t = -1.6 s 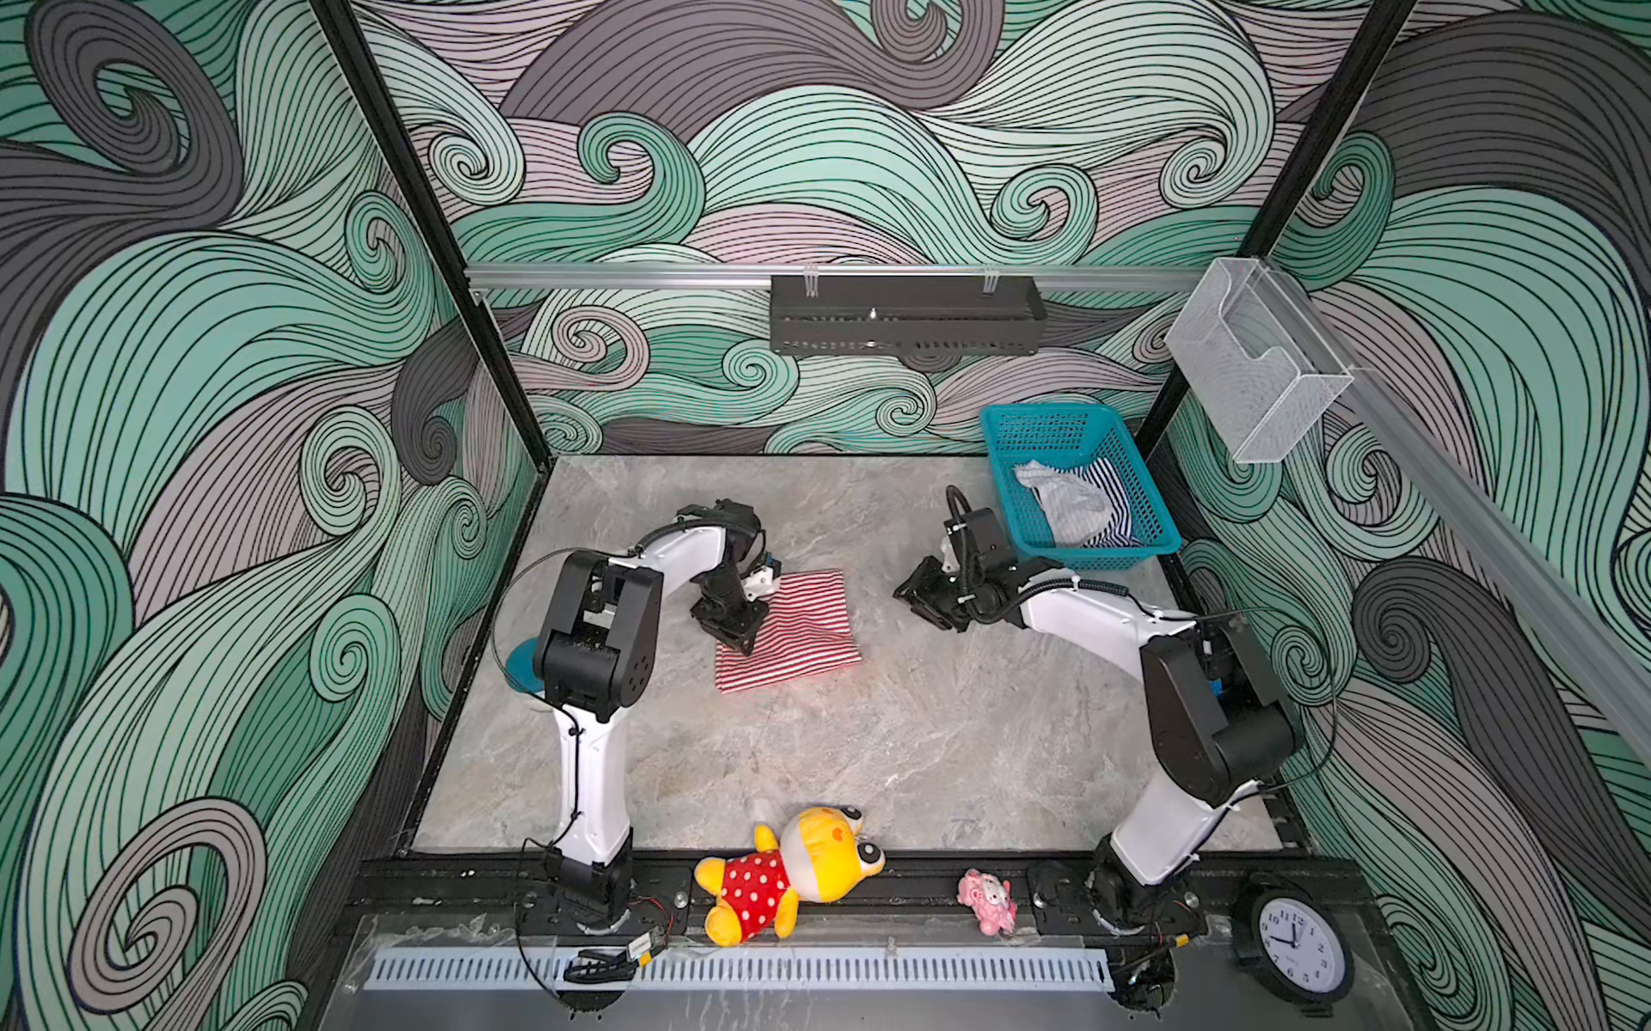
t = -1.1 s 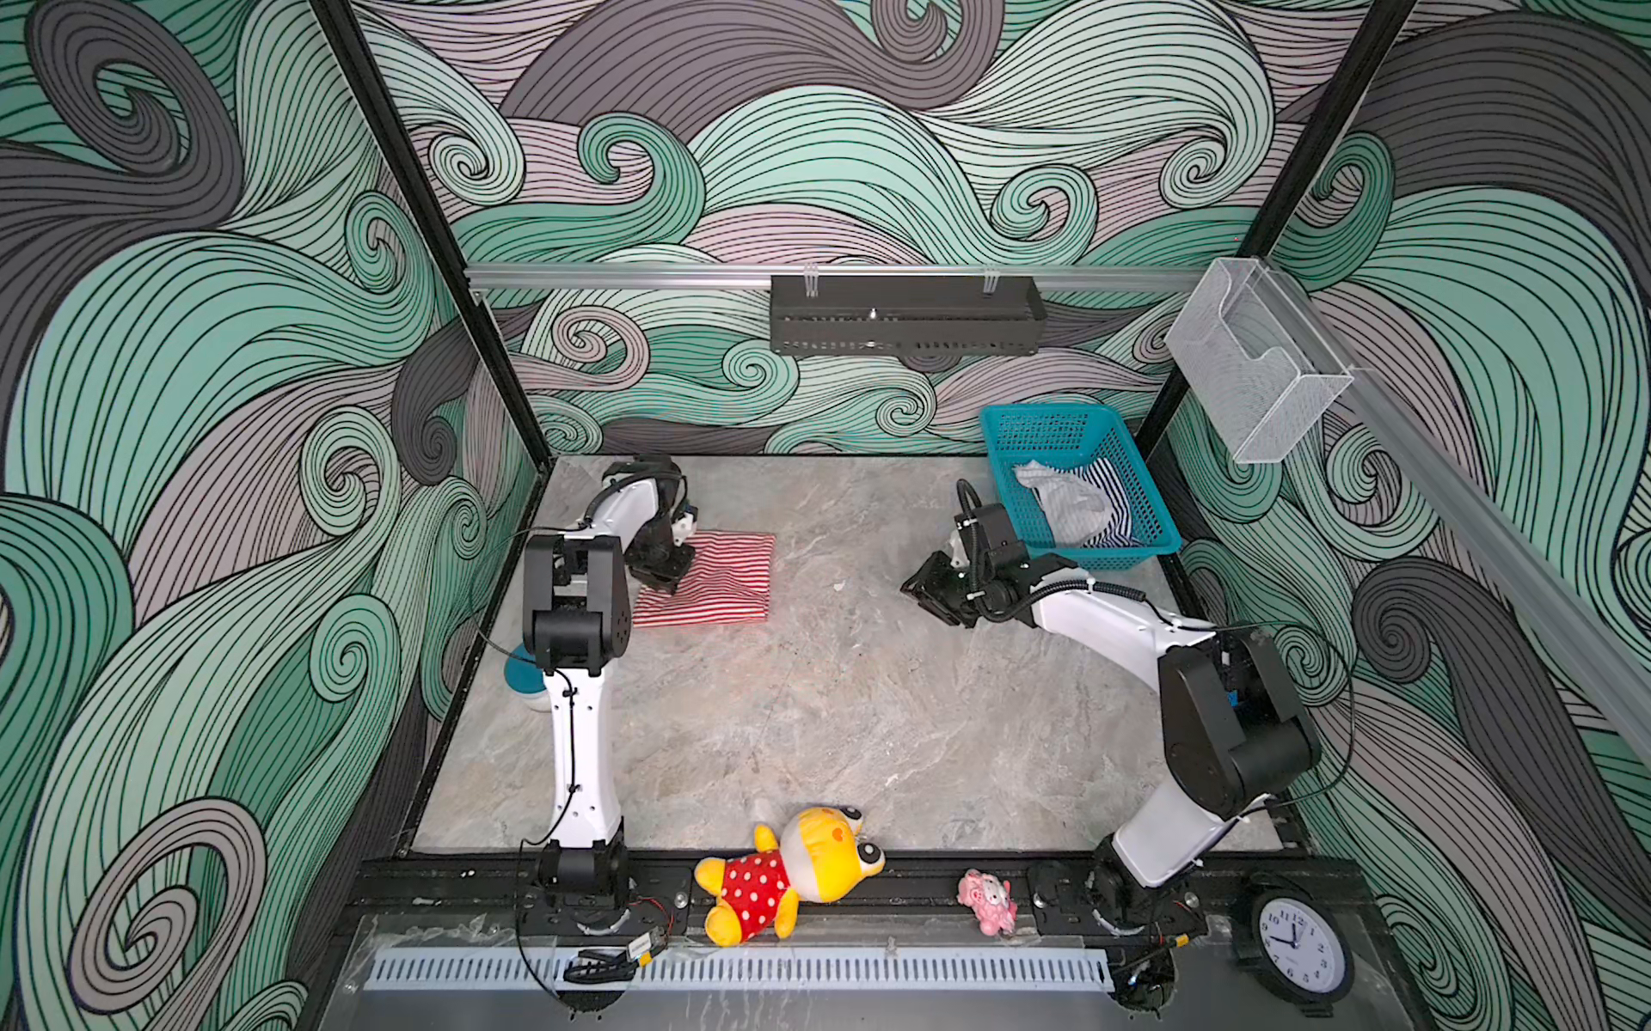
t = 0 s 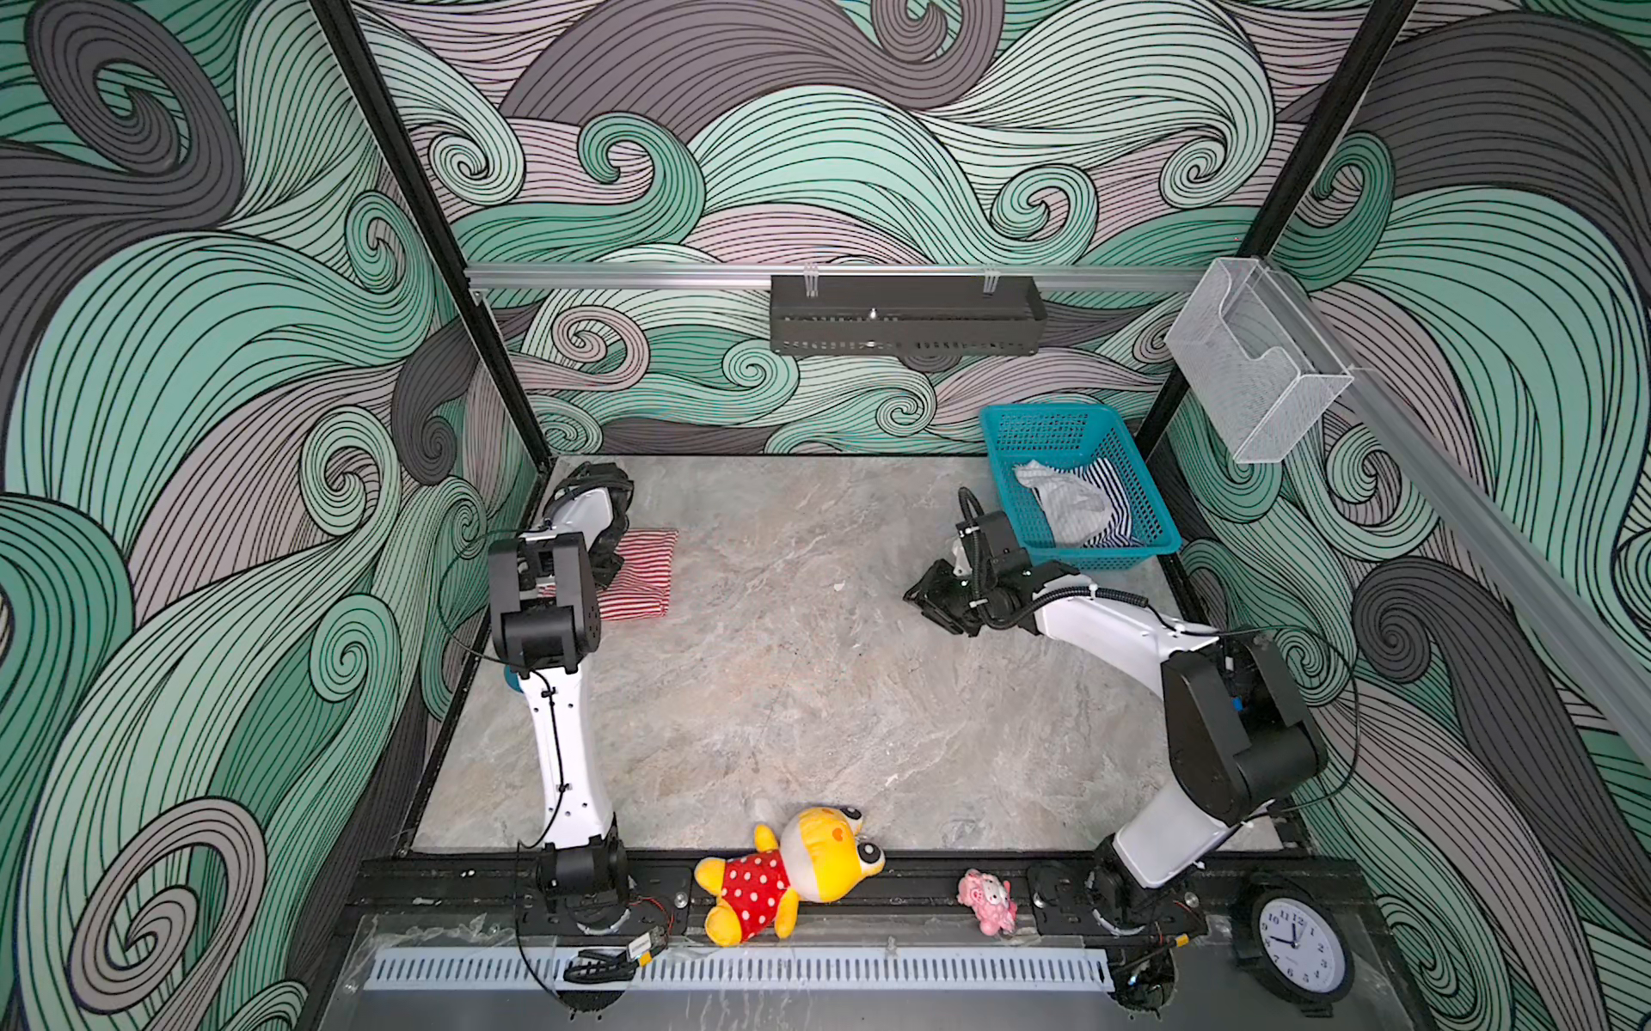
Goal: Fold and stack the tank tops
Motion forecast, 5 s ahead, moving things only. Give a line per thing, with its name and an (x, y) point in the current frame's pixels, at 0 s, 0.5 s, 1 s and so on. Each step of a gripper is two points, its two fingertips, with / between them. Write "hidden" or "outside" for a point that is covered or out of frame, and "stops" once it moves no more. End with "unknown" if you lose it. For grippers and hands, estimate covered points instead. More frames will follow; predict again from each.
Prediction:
red-and-white striped tank top: (609, 575) (631, 579) (653, 584) (675, 589) (697, 598) (709, 603) (685, 602) (640, 604) stops
robot's left gripper: (564, 586)/(577, 593) (597, 588)/(611, 593) (630, 603)/(645, 606) (674, 595)/(689, 599) (738, 588)/(752, 592) (786, 575)/(800, 580) (752, 617)/(765, 622) (700, 598)/(714, 603) (641, 611)/(658, 615) (604, 601)/(621, 599) (607, 602)/(622, 599)
robot's right gripper: (906, 597)/(922, 610) (909, 573)/(940, 597) (913, 571)/(946, 597) (936, 565)/(972, 593) (939, 572)/(973, 601) (946, 577)/(980, 606) (944, 575)/(978, 604) (944, 577)/(976, 606) stops

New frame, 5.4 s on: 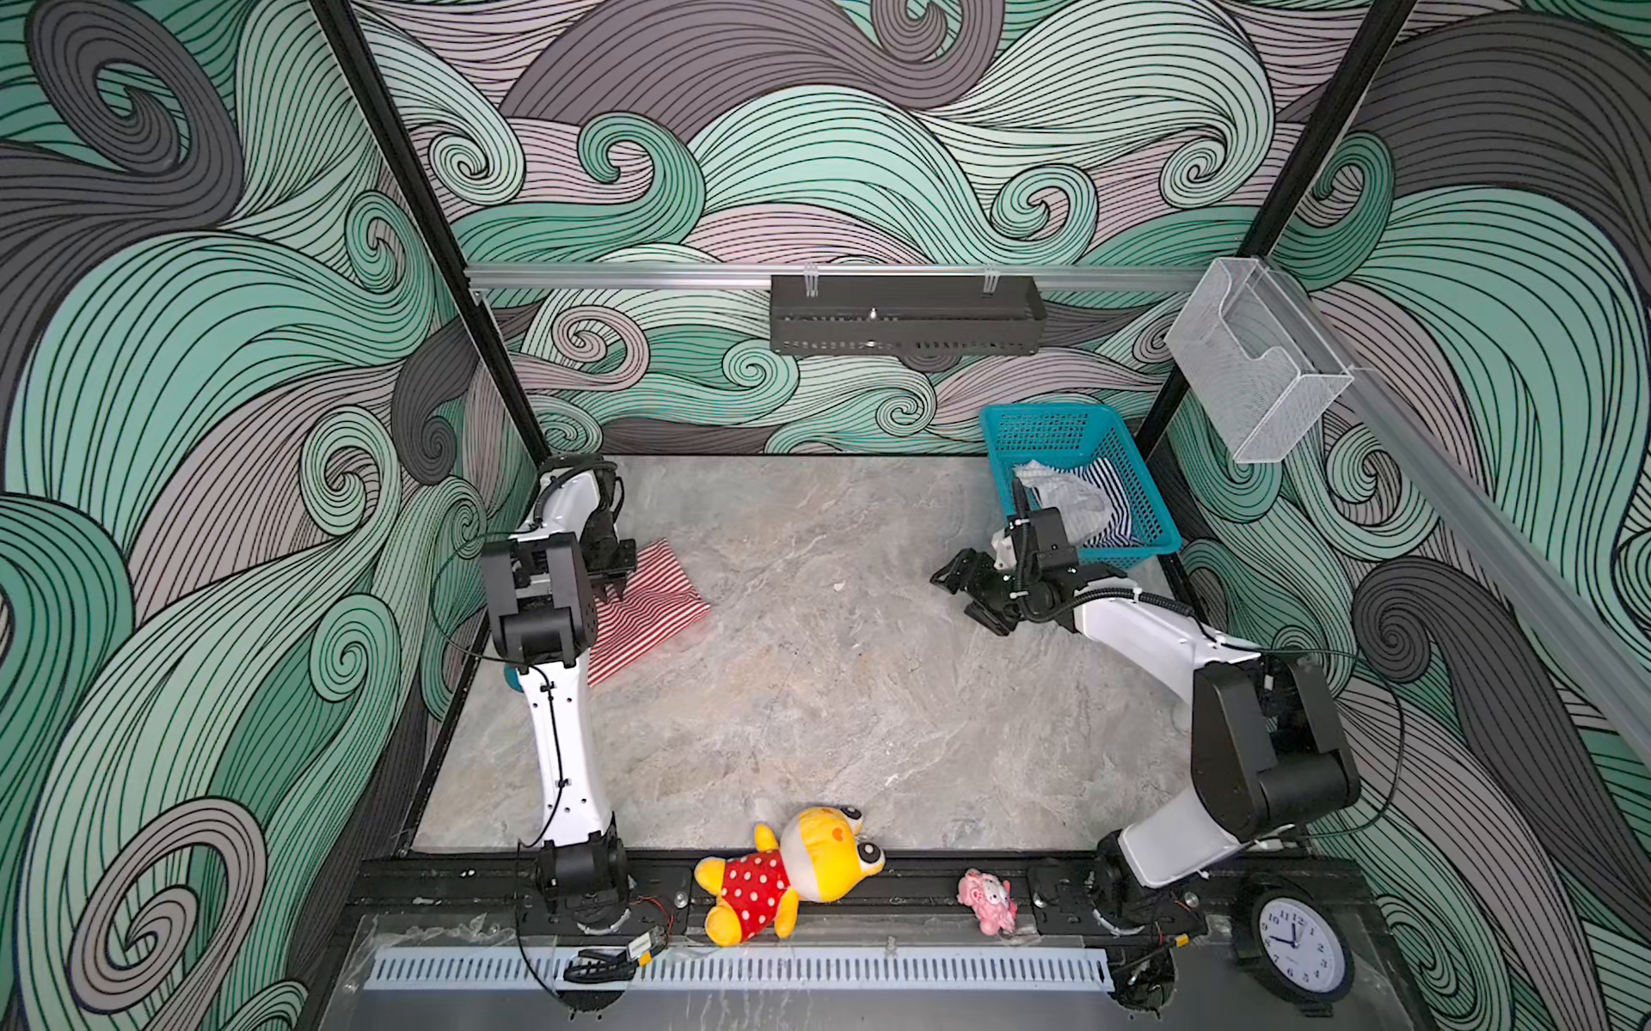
red-and-white striped tank top: (632, 608) (632, 608) (633, 610) (641, 615) (651, 618) (657, 616) (657, 609) (656, 602) (655, 594) (652, 586) (650, 580)
robot's left gripper: (606, 603)/(619, 601) (612, 596)/(624, 598) (635, 579)/(646, 583) (665, 582)/(673, 589) (688, 589)/(694, 598) (686, 548)/(696, 558) (642, 648)/(657, 654) (651, 686)/(665, 691) (633, 661)/(647, 663) (625, 640)/(639, 642) (618, 639)/(631, 640)
robot's right gripper: (933, 580)/(964, 608) (930, 578)/(961, 607) (933, 571)/(962, 600) (904, 572)/(933, 600) (864, 590)/(894, 616) (865, 588)/(895, 614) (867, 584)/(898, 610) (871, 588)/(901, 614) (880, 586)/(910, 613) (886, 588)/(917, 615) (914, 572)/(948, 600)

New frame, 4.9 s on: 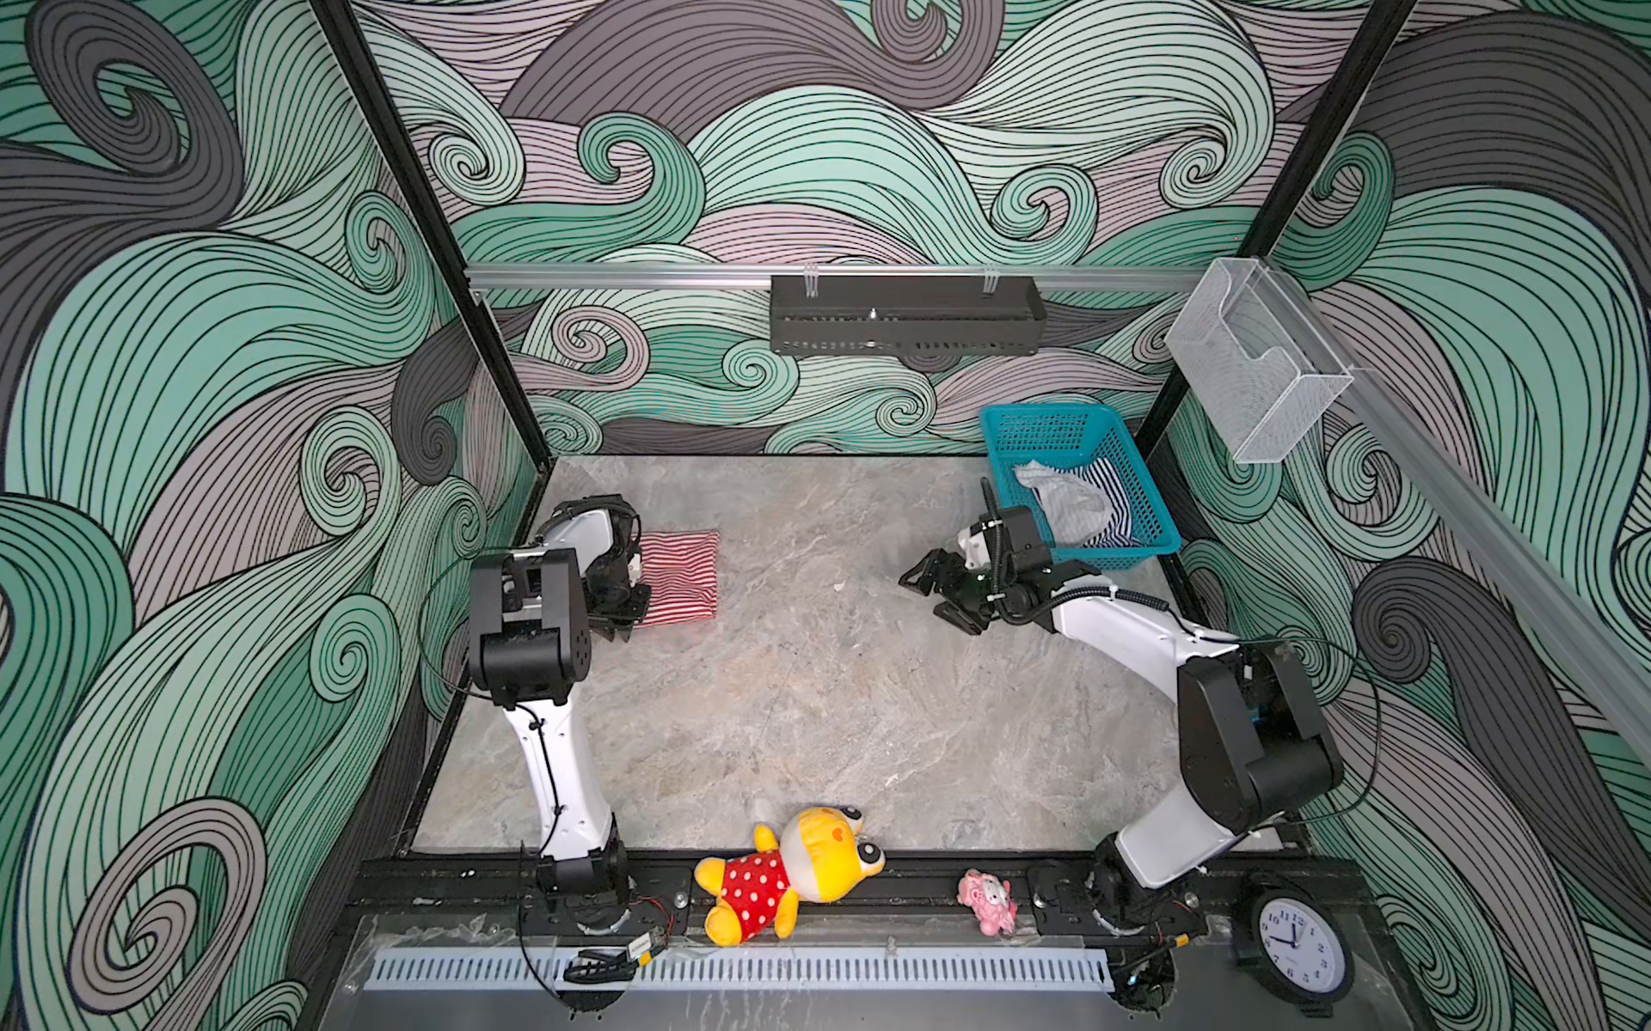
navy-and-white striped tank top: (1078, 503) (1078, 503) (1078, 503) (1078, 504) (1094, 484) (964, 515) (896, 546) (886, 587) (864, 611) stops
robot's left gripper: (615, 639)/(629, 641) (634, 646)/(651, 646) (704, 638)/(719, 643) (722, 641)/(737, 645) (726, 628)/(739, 633) (719, 616)/(732, 621) (689, 609)/(703, 613) (698, 599)/(711, 602) (754, 611)/(767, 615) (812, 641)/(825, 647) (826, 634)/(826, 634)
robot's right gripper: (902, 581)/(934, 608) (985, 486)/(1036, 515) (1077, 499)/(1130, 525) (1088, 512)/(1126, 531) (1109, 469)/(1110, 470) (983, 422)/(985, 423) (903, 541)/(904, 541) (812, 569)/(843, 576) (848, 569)/(883, 577) (891, 606)/(929, 614) (915, 628)/(916, 628)

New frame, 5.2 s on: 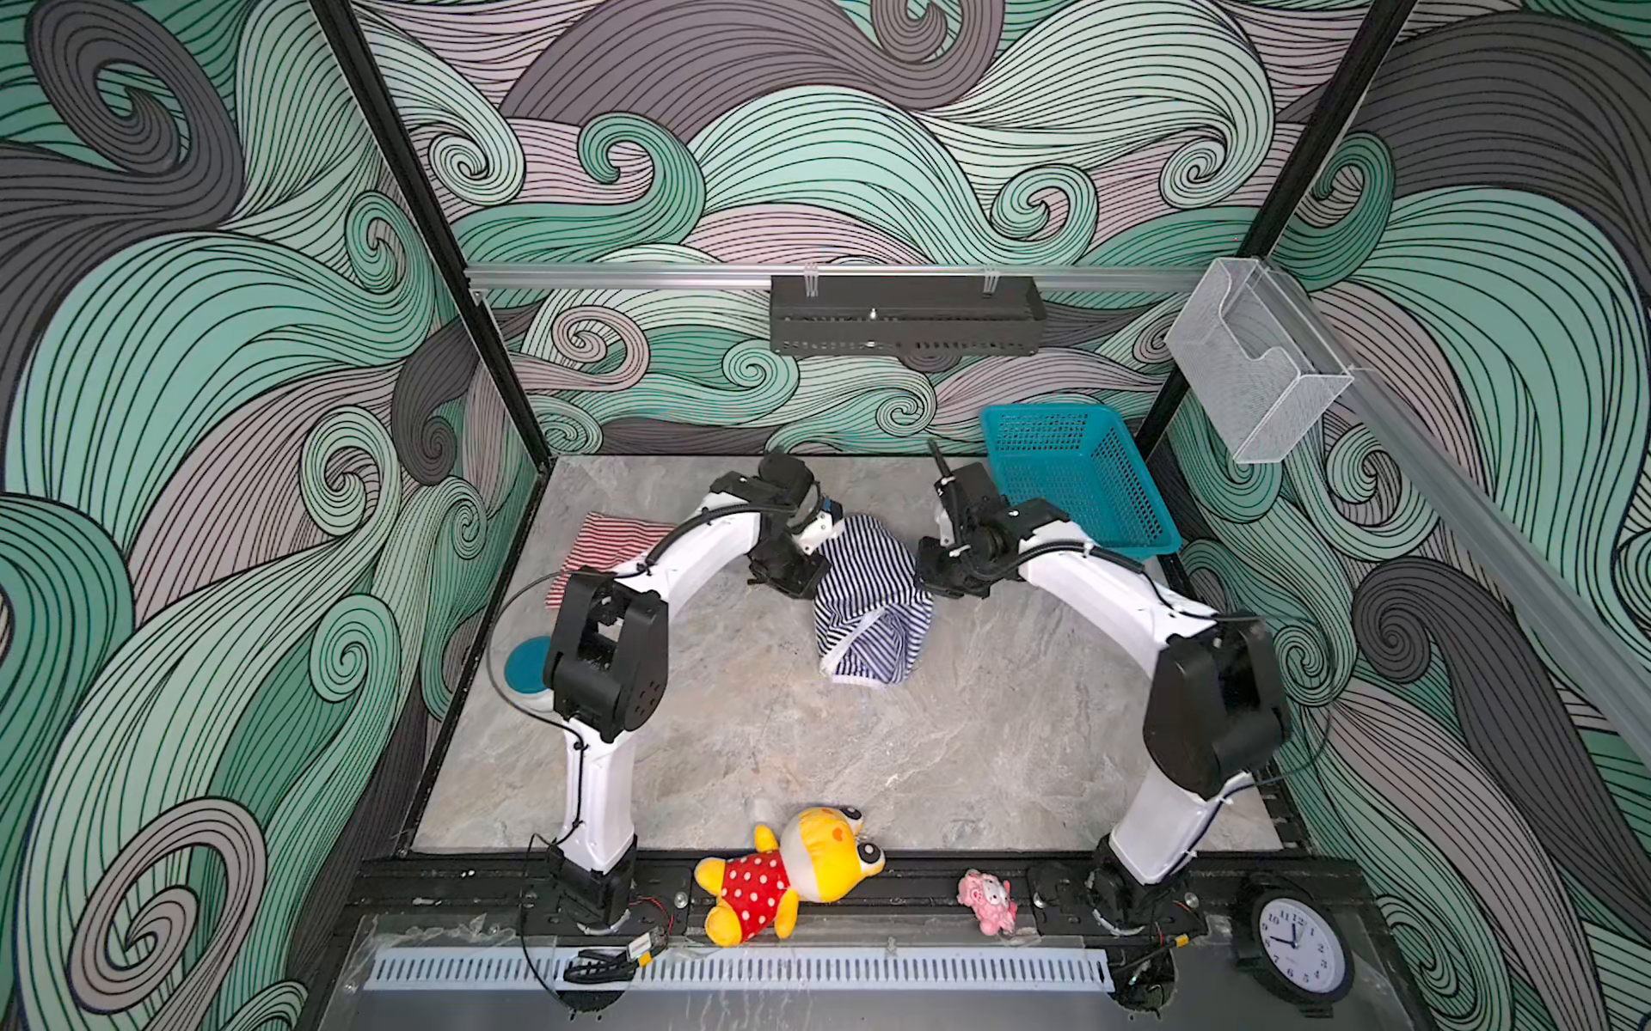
navy-and-white striped tank top: (872, 601) (901, 573) (868, 584) (890, 588) (901, 597) (913, 606) (911, 602) (918, 585) (869, 570) (854, 555) (824, 539)
robot's left gripper: (812, 593)/(812, 593) (798, 539)/(807, 545) (822, 573)/(834, 578) (846, 623)/(858, 629) (857, 667)/(875, 672) (880, 683)/(899, 695) (860, 670)/(861, 670) (805, 515)/(806, 515) (782, 491)/(782, 491) (791, 444)/(791, 444) (734, 366)/(734, 366)
robot's right gripper: (922, 583)/(924, 584) (913, 503)/(914, 503) (862, 533)/(863, 533) (882, 519)/(884, 519) (908, 539)/(909, 539) (962, 569)/(963, 569) (964, 572)/(965, 572) (966, 587)/(967, 587) (923, 562)/(924, 562) (907, 555)/(907, 555) (839, 537)/(840, 537)

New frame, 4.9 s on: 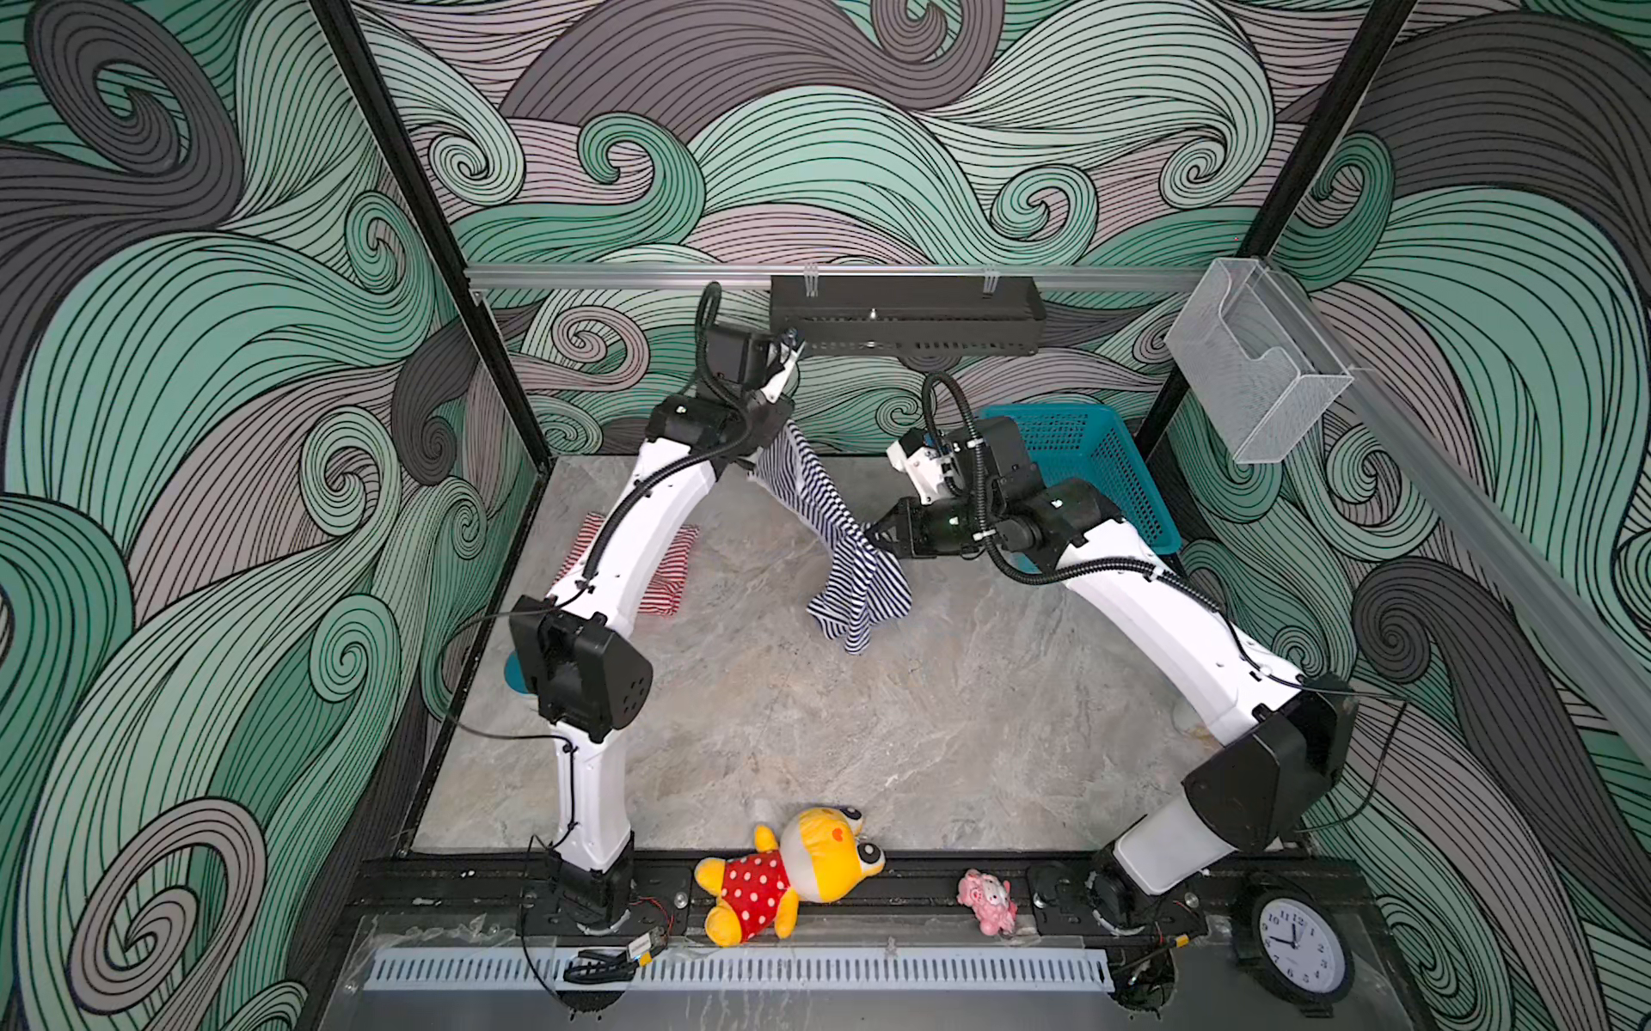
navy-and-white striped tank top: (836, 539) (778, 539) (835, 591) (846, 592) (846, 590) (846, 590) (846, 590) (845, 588) (844, 583) (841, 562) (828, 523)
robot's left gripper: (756, 391)/(757, 391) (721, 336)/(721, 336) (883, 469)/(885, 471) (839, 427)/(856, 443) (723, 540)/(742, 553) (716, 627)/(732, 638) (727, 648)/(743, 659) (753, 670)/(768, 680) (771, 687)/(773, 689) (732, 554)/(732, 554) (623, 415)/(624, 415)
robot's right gripper: (865, 539)/(866, 539) (823, 546)/(824, 546) (914, 662)/(946, 669) (868, 635)/(900, 638) (833, 633)/(857, 635) (836, 639)/(859, 640) (850, 640)/(851, 640) (877, 618)/(878, 618) (887, 629)/(888, 629) (936, 553)/(937, 553) (1030, 462)/(1031, 462)

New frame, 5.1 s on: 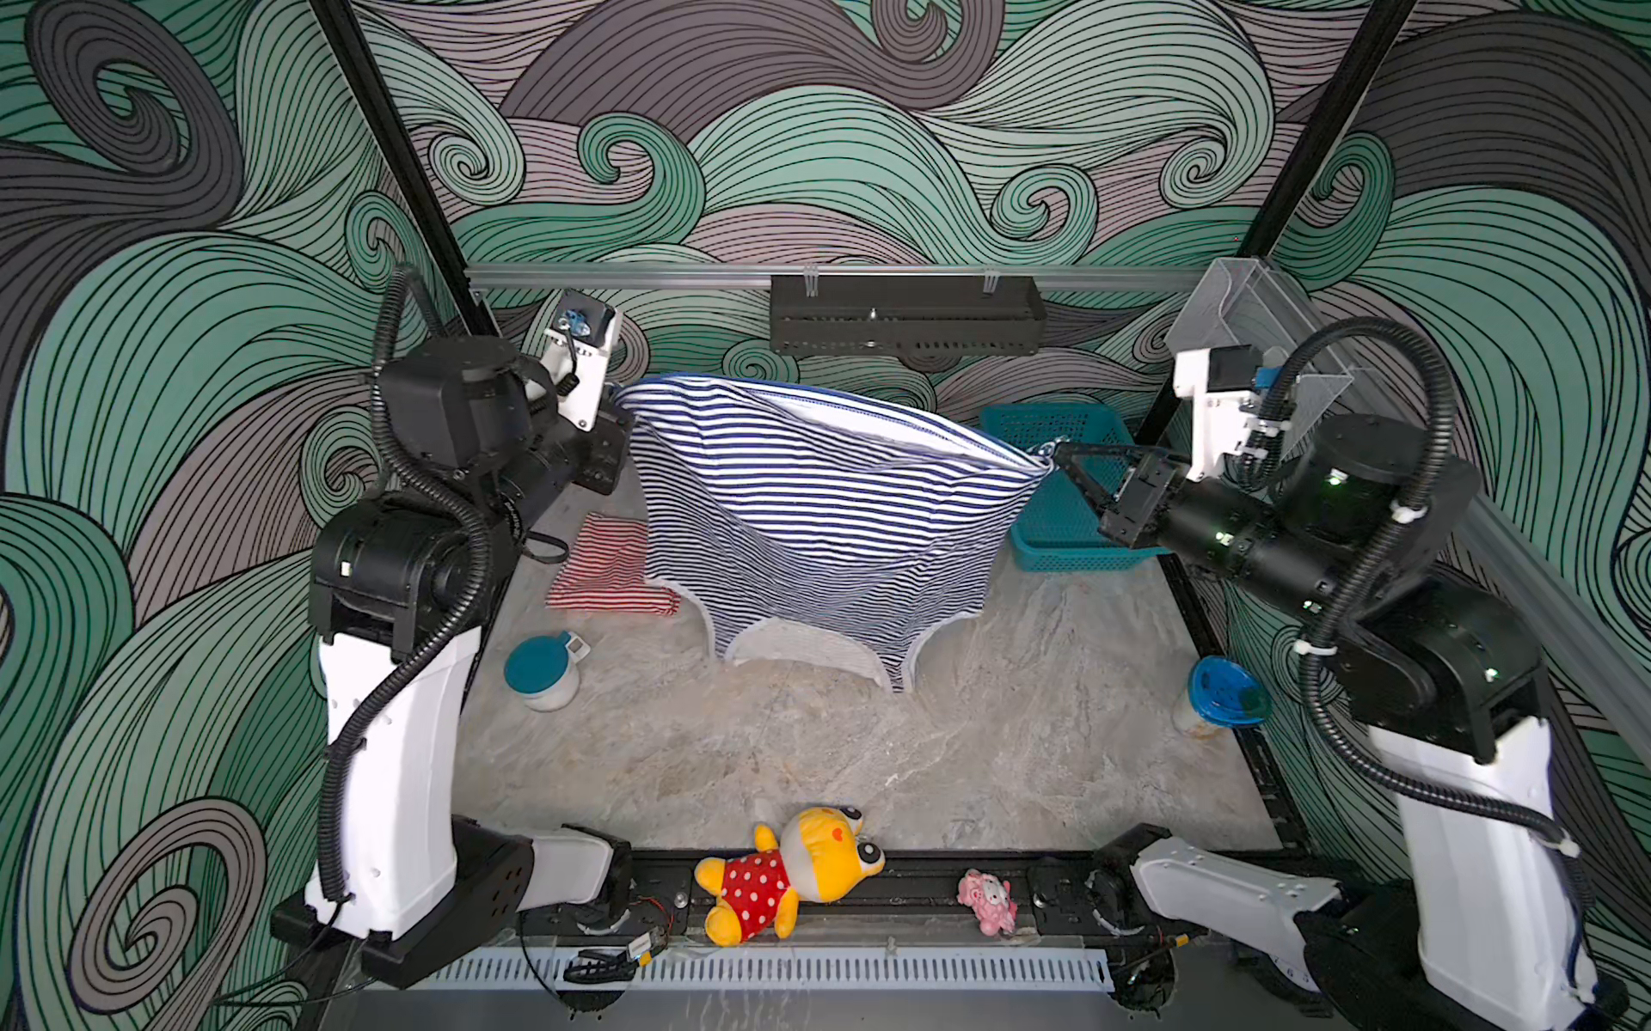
navy-and-white striped tank top: (825, 515) (836, 507) (835, 430) (834, 505) (837, 570) (840, 536) (836, 511) (836, 450) (828, 418) (828, 519) (828, 583)
robot's left gripper: (605, 388)/(606, 389) (647, 337)/(647, 337) (646, 321)/(647, 321) (687, 547)/(688, 547) (705, 649)/(705, 650) (651, 449)/(651, 449) (630, 378)/(631, 378) (635, 314)/(635, 314) (639, 395)/(639, 396) (667, 542)/(667, 542) (683, 666)/(684, 666)
robot's right gripper: (1056, 447)/(1057, 448) (1046, 372)/(1047, 372) (1019, 335)/(1019, 336) (978, 541)/(978, 541) (984, 612)/(985, 612) (1046, 475)/(1047, 475) (1068, 392)/(1069, 393) (1037, 301)/(1038, 301) (1006, 379)/(1006, 380) (994, 526)/(994, 526) (992, 617)/(992, 618)

